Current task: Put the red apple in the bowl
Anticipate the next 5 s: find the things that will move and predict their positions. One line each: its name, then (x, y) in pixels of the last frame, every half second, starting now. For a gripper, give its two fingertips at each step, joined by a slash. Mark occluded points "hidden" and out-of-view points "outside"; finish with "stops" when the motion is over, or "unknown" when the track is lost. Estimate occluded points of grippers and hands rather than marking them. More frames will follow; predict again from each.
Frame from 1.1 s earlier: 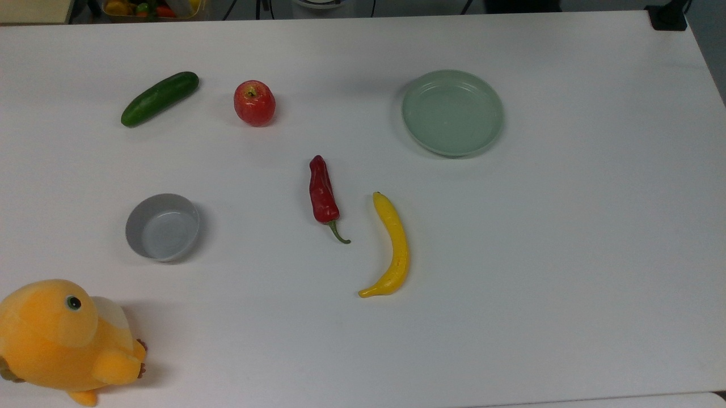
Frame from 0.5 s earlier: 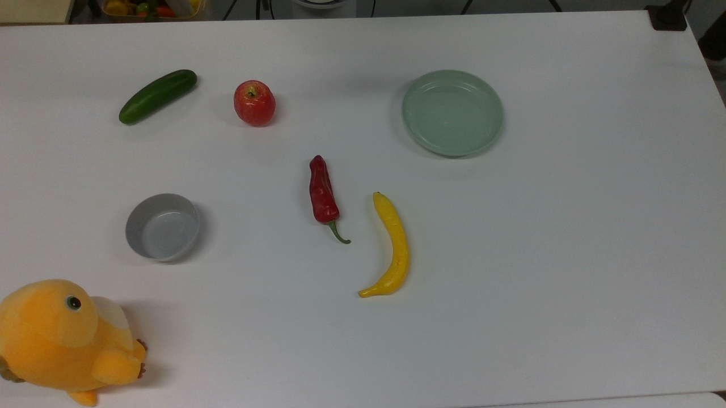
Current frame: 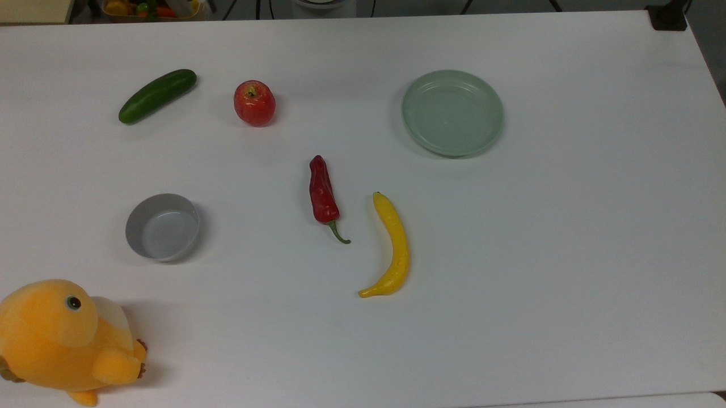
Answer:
red apple: (254, 103) (254, 103) (254, 103) (254, 103) (254, 103) (249, 99) (213, 92) (166, 122) (145, 192) (149, 218) (156, 222)
gripper: (214, 10)/outside (211, 40)/(252, 9) (222, 86)/(258, 58) (231, 116)/(263, 90) (236, 122)/(264, 99) (233, 116)/(259, 96) (194, 86)/(228, 68) (144, 127)/(186, 113) (121, 201)/(165, 192) (129, 224)/(171, 216) (126, 225)/(179, 214)

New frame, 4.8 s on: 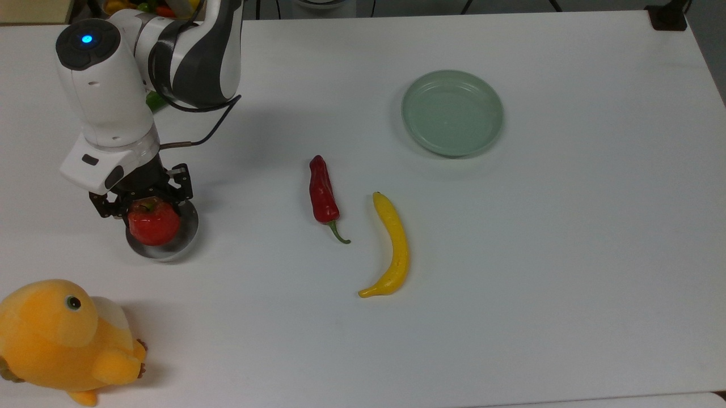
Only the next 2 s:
gripper: (132, 226)/(176, 217) (118, 219)/(175, 208) (94, 95)/(162, 95) outside outside

